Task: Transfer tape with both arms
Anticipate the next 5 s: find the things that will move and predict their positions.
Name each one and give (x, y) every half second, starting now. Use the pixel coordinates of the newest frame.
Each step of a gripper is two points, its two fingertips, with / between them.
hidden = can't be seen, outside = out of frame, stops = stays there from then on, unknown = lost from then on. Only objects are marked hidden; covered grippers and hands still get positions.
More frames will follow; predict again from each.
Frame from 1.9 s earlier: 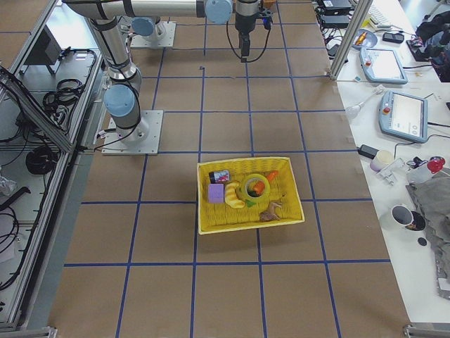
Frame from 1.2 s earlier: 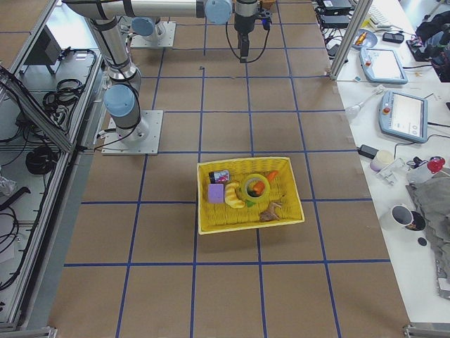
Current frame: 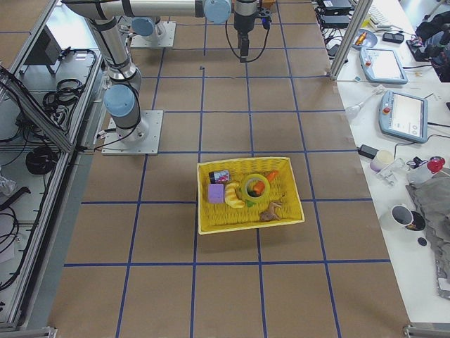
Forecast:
yellow tape roll: (255, 188) (255, 188) (255, 188) (255, 188) (255, 188) (255, 188) (255, 188) (254, 189) (252, 191) (252, 178) (254, 142)
right gripper: (243, 62)/(243, 58) (243, 62)/(243, 58) (243, 63)/(243, 59) (247, 73)/(247, 69) (255, 112)/(255, 107) (260, 154)/(261, 149) (253, 174)/(255, 168) (249, 186)/(251, 182) (249, 187)/(251, 183) (250, 172)/(252, 169) (254, 136)/(256, 133)

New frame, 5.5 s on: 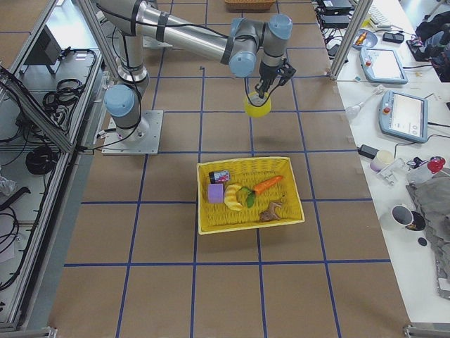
yellow tape roll: (257, 105) (242, 91) (227, 77) (219, 71) stops
right gripper: (258, 98)/(259, 95) (242, 86)/(244, 83) (225, 74)/(228, 72) (216, 68)/(219, 67) (215, 70)/(218, 68) (227, 75)/(230, 72) (242, 79)/(244, 76) (250, 82)/(251, 78) (248, 80)/(248, 77) stops

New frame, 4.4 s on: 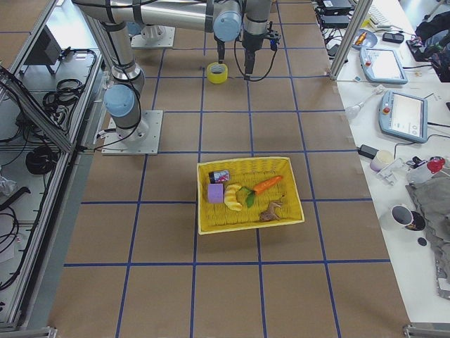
yellow tape roll: (217, 73) (219, 73) (220, 73) (231, 58) hidden hidden hidden hidden hidden hidden hidden
left gripper: (221, 64)/(221, 61) (220, 66)/(220, 63) (220, 68)/(220, 65) (230, 54)/(230, 51) outside outside outside outside outside outside outside

